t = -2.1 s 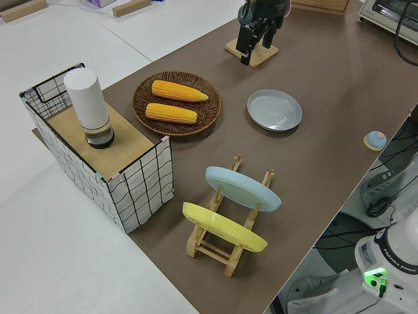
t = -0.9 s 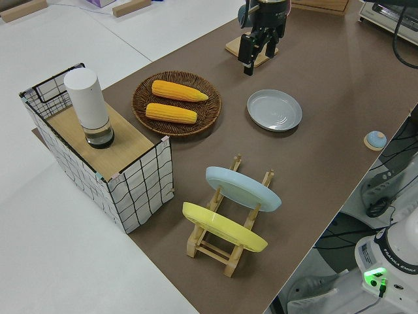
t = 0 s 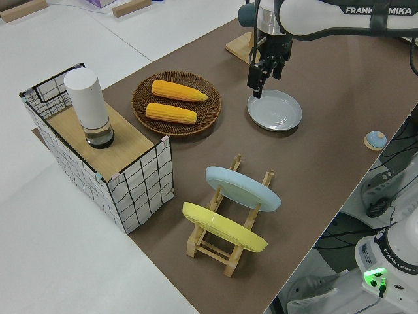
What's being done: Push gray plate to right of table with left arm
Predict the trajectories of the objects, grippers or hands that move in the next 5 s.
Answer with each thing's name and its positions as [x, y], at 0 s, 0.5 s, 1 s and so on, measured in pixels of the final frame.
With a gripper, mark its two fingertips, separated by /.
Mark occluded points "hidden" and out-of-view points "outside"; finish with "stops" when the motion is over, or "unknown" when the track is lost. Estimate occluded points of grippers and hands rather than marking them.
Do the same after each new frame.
gray plate: [274, 111] [274, 111] [274, 111] [274, 111] [274, 111] [274, 110] [275, 109] [275, 109] [278, 107] [282, 106] [292, 99]
black robot gripper: [257, 97]/[276, 78] [264, 111]/[282, 92] [270, 124]/[286, 104] [271, 127]/[285, 108] [272, 131]/[284, 111] [272, 132]/[281, 116] [272, 132]/[279, 121] [273, 132]/[276, 126] [275, 129]/[277, 125] [277, 127]/[279, 123] [289, 119]/[291, 116]

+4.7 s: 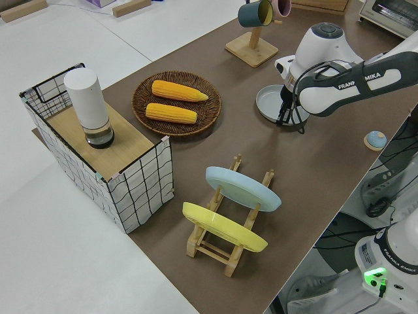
gray plate: [283, 105] [297, 96] [309, 87] [318, 78] [326, 69] [336, 64] [346, 62] [355, 59] stops
black robot gripper: [278, 126]/[280, 122] [295, 115]/[297, 112] [308, 105]/[310, 102] [318, 95]/[320, 92] [328, 85]/[330, 82] [338, 79]/[340, 76] [347, 77]/[349, 75] [357, 75]/[358, 72] [359, 75]/[363, 68] [355, 72]/[362, 62] [348, 65]/[356, 53]

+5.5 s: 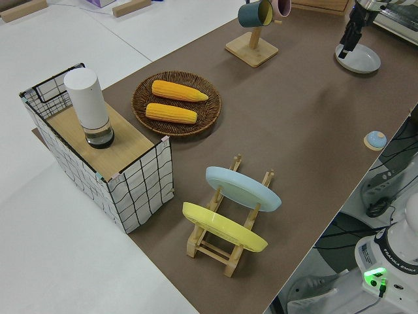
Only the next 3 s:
black robot gripper: [342, 58]/[350, 44] [322, 52]/[333, 38] [303, 46]/[315, 32] [287, 44]/[301, 29] [282, 52]/[298, 37] [278, 61]/[295, 44] [275, 67]/[293, 50]

